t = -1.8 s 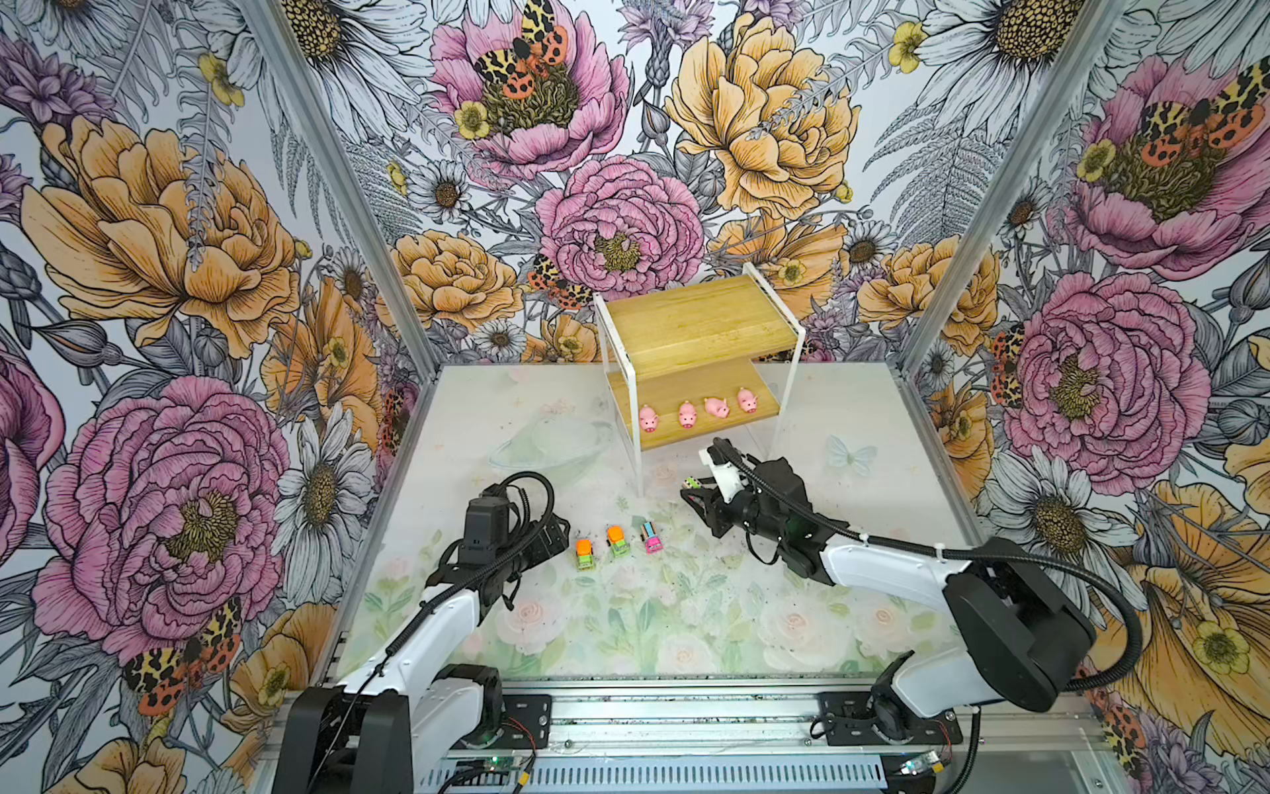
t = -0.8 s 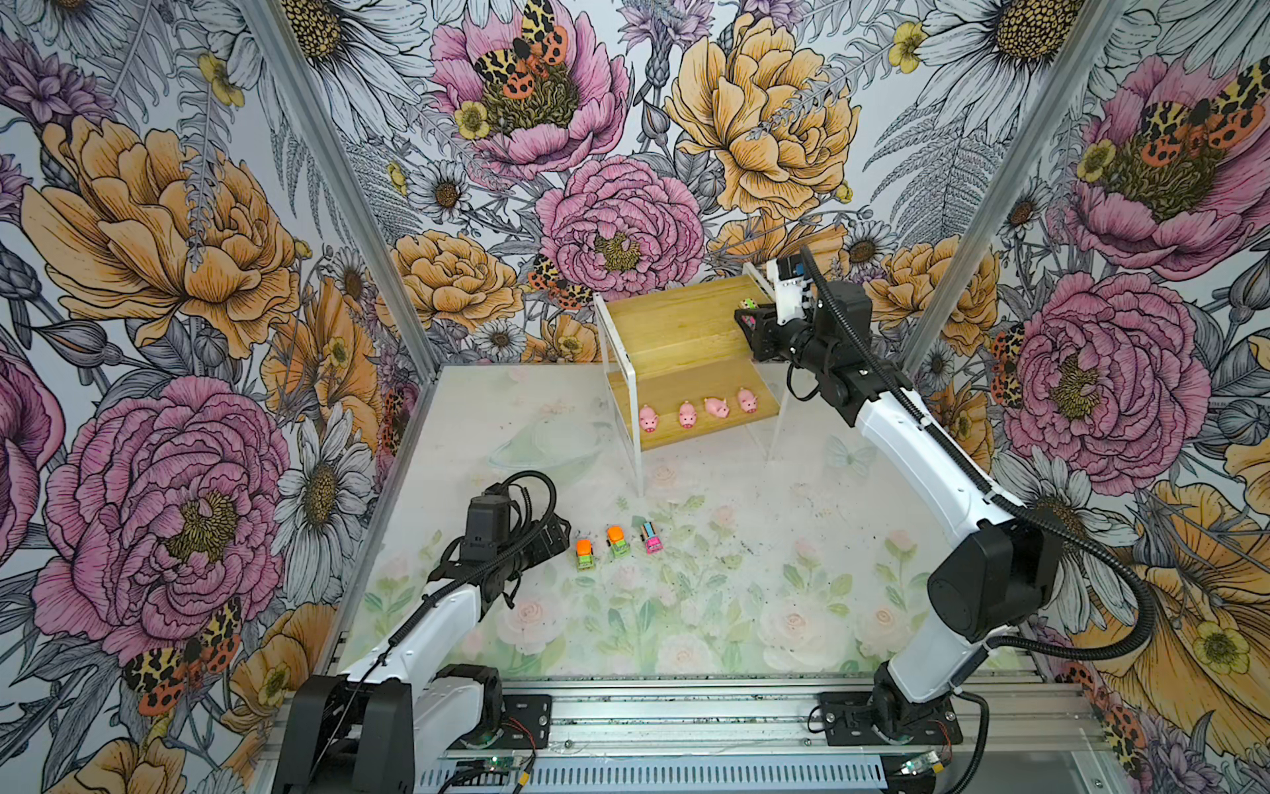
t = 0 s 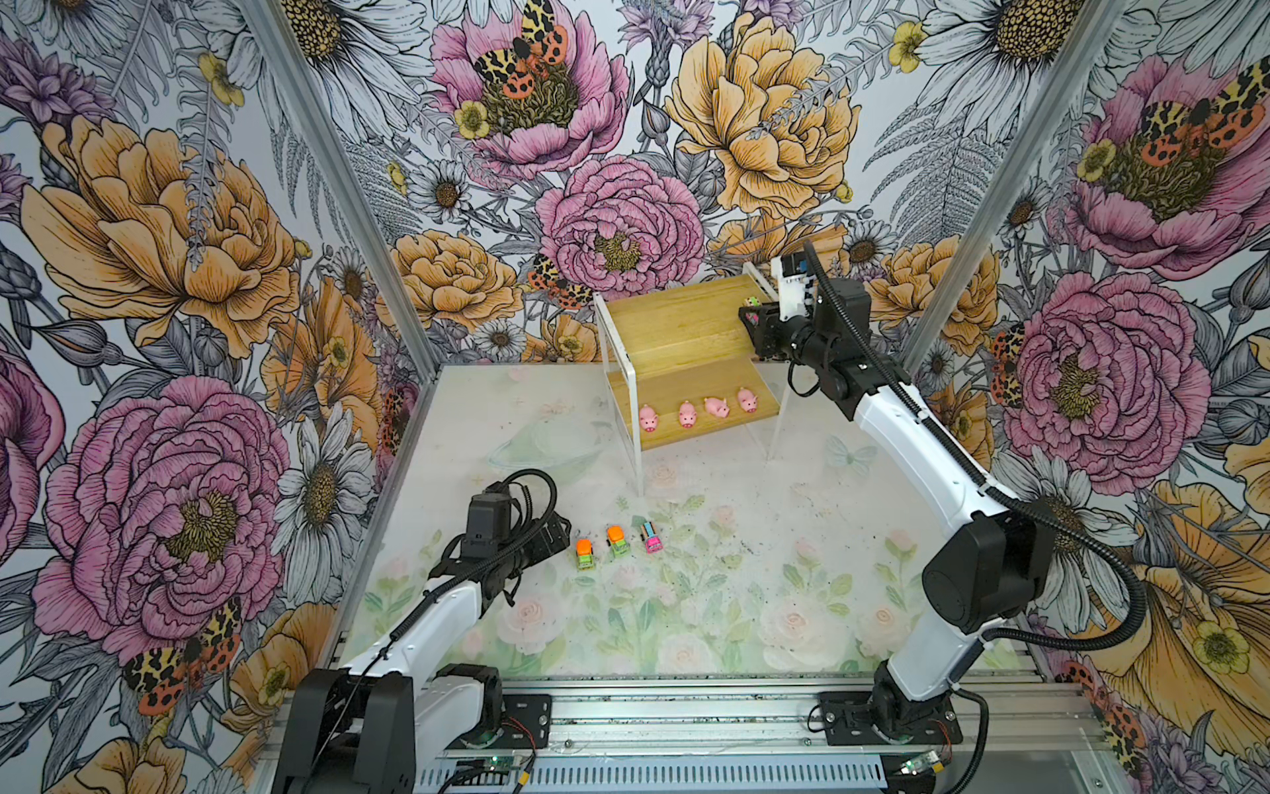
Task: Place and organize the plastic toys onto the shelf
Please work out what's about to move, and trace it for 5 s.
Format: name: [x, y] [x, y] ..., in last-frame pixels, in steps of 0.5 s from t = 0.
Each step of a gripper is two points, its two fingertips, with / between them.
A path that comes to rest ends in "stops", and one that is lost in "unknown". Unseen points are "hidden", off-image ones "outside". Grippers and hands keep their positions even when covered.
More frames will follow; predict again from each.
pink and blue toy truck: [649, 536] [649, 536] [649, 536] [649, 536] [649, 536] [649, 536] [649, 536] [649, 536] [649, 536] [656, 524] [680, 460]
right gripper: [740, 314]/[764, 308] [732, 318]/[756, 314] [730, 321]/[758, 316] [731, 323]/[763, 317] [732, 372]/[766, 359] [699, 505]/[729, 484] [662, 550]/[688, 532] [640, 543]/[667, 530] [637, 538]/[661, 529] [645, 525]/[665, 518] [668, 464]/[688, 454]

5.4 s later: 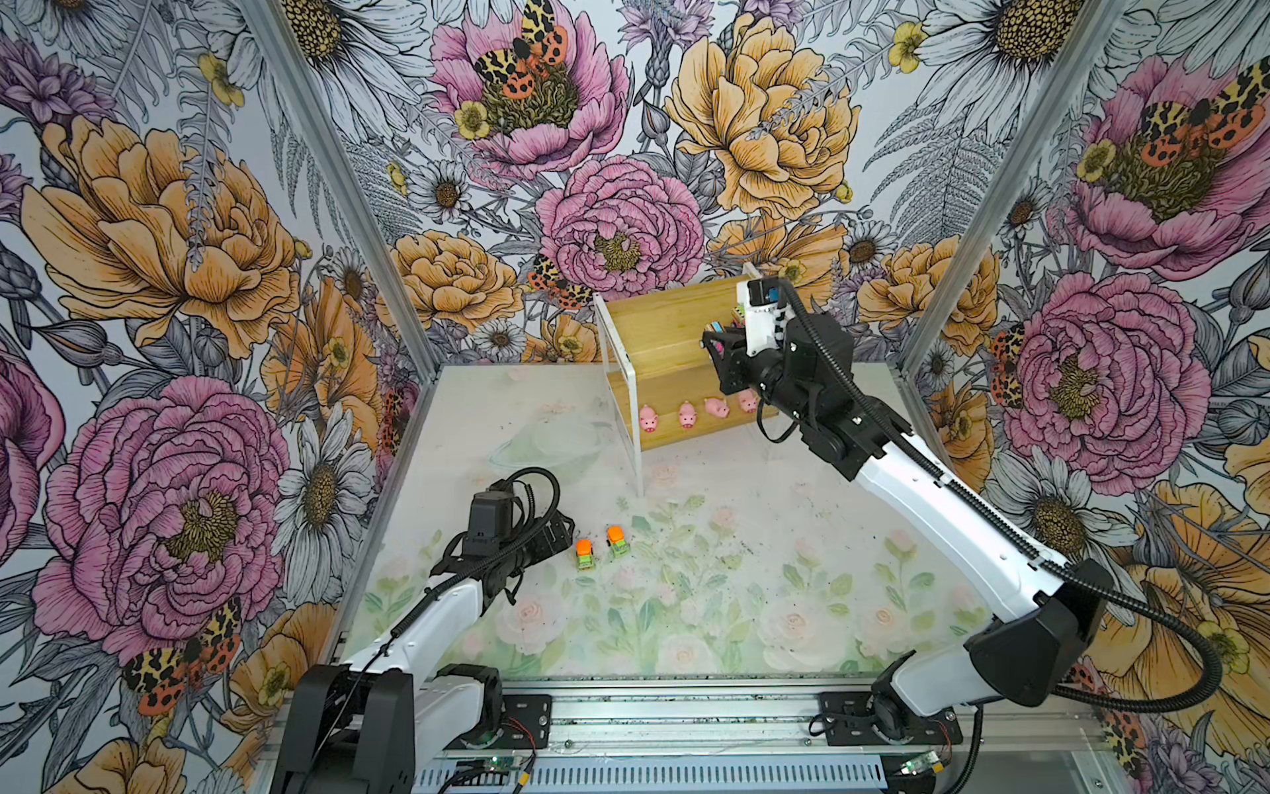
orange and green toy truck: [617, 540] [617, 540] [617, 540] [617, 540] [617, 540] [617, 540] [617, 540] [617, 540] [617, 536] [617, 538] [647, 461]
right gripper: [704, 341]/[726, 333] [696, 322]/[720, 316] [695, 323]/[719, 319] [690, 325]/[723, 320] [712, 314]/[748, 309] [670, 497]/[702, 485] [629, 549]/[658, 535] [603, 550]/[631, 536] [605, 540]/[627, 532] [607, 542]/[627, 534] [635, 466]/[657, 457]

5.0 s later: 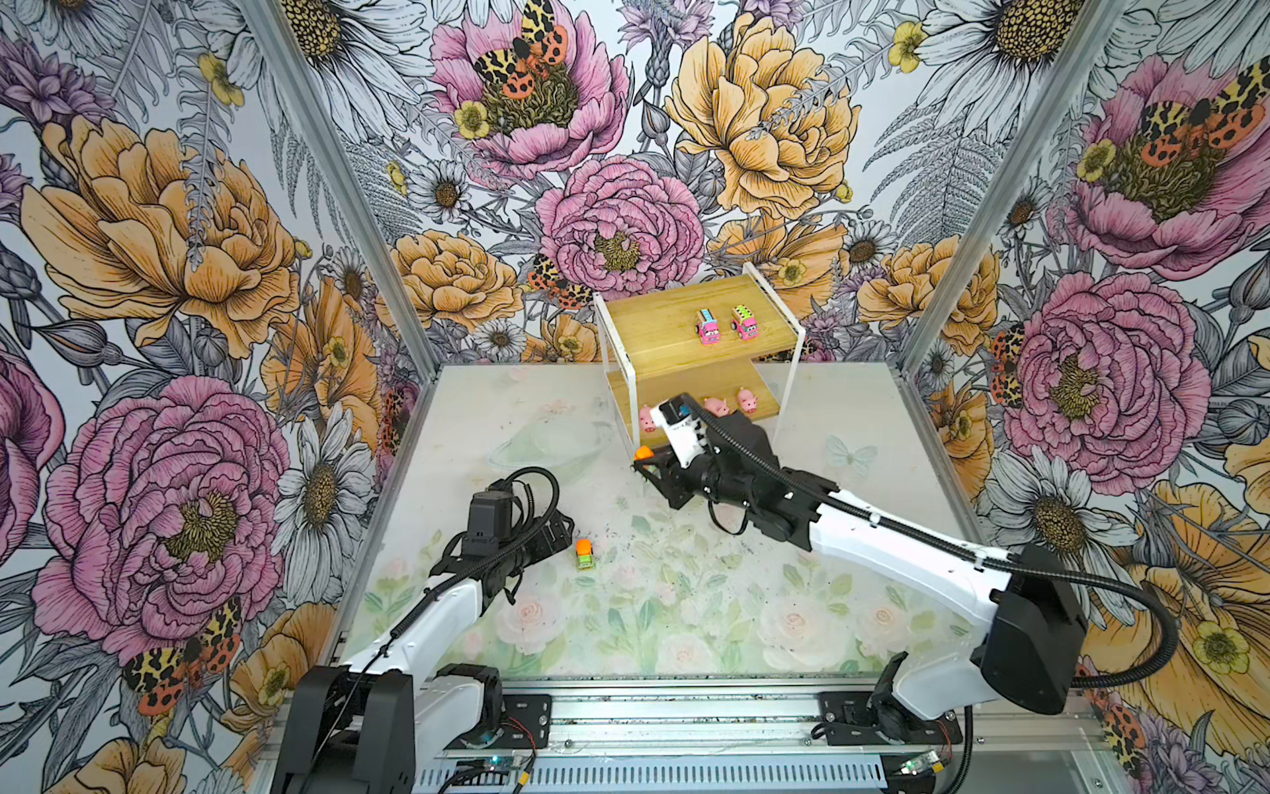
orange and green toy truck: [647, 461] [698, 327] [680, 325] [679, 331] stops
right gripper: [635, 466]/[657, 457] [683, 332]/[708, 326] [668, 328]/[692, 322] [667, 331]/[691, 325] [659, 331]/[694, 326] [696, 363]/[732, 349] [643, 540]/[673, 522] [611, 552]/[641, 536] [583, 563]/[610, 547] [569, 560]/[597, 544] [568, 556]/[593, 544]

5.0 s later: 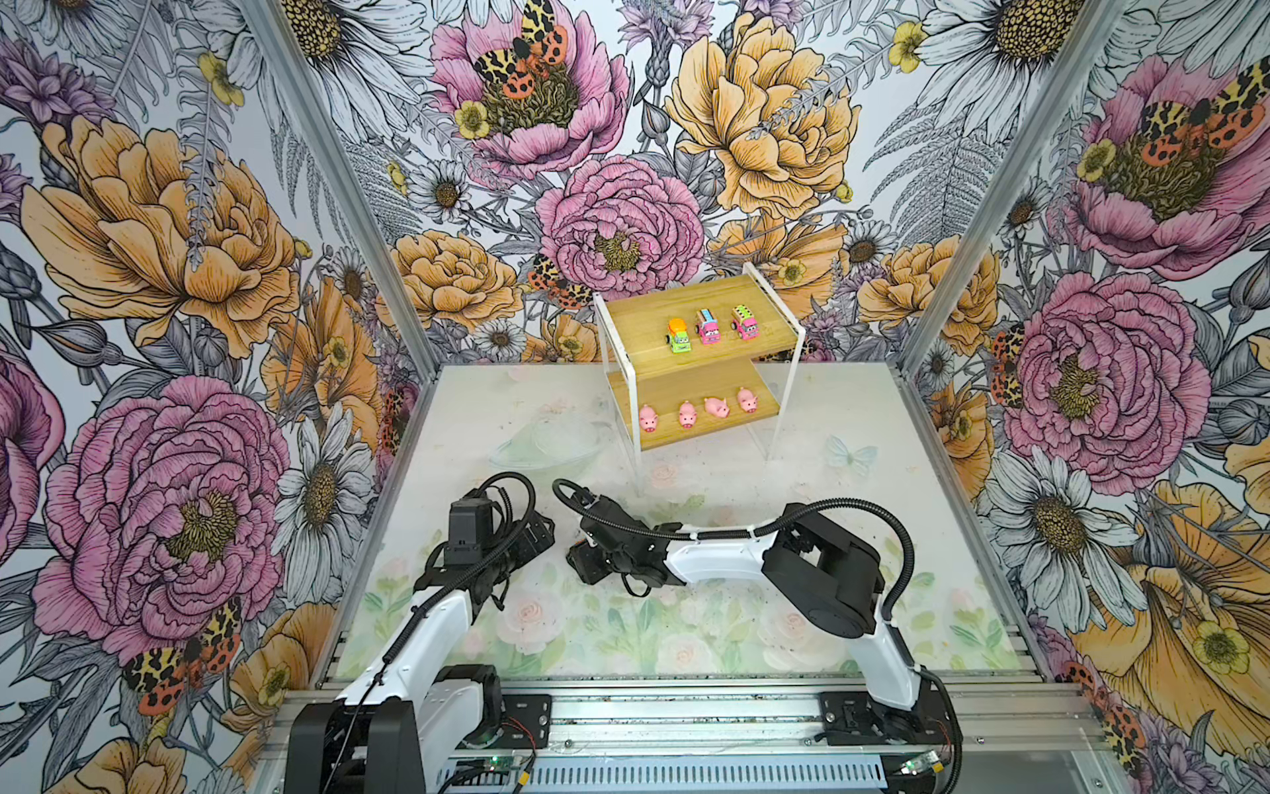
orange and green toy truck: hidden hidden [613, 488] [644, 395] [664, 339] [657, 333] [653, 331] hidden hidden [653, 331] [653, 331]
right gripper: [568, 556]/[593, 544] [577, 543]/[597, 533] [597, 495]/[618, 485] [629, 396]/[655, 387] [652, 332]/[676, 328] [641, 333]/[666, 327] [637, 331]/[662, 326] [636, 333]/[661, 328] stops

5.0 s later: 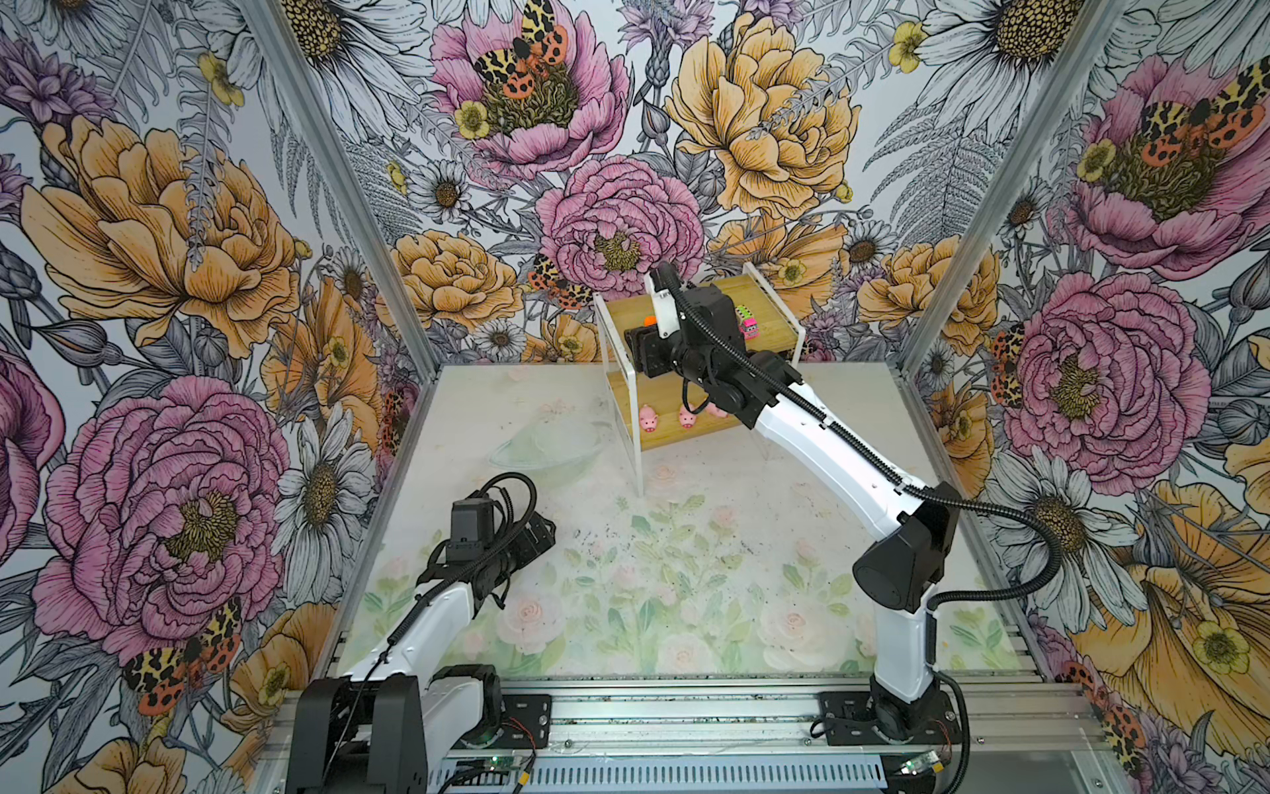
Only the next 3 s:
left gripper: [544, 514]/[556, 526] [544, 514]/[556, 526] [544, 504]/[558, 516] [512, 474]/[540, 476] [506, 469]/[538, 467] [501, 467]/[535, 462] [493, 463]/[527, 457]
right gripper: [627, 335]/[665, 328] [631, 322]/[667, 316] [770, 331]/[806, 330] [815, 472]/[848, 468] [822, 474]/[853, 472] [821, 463]/[853, 463] [818, 463]/[851, 463]

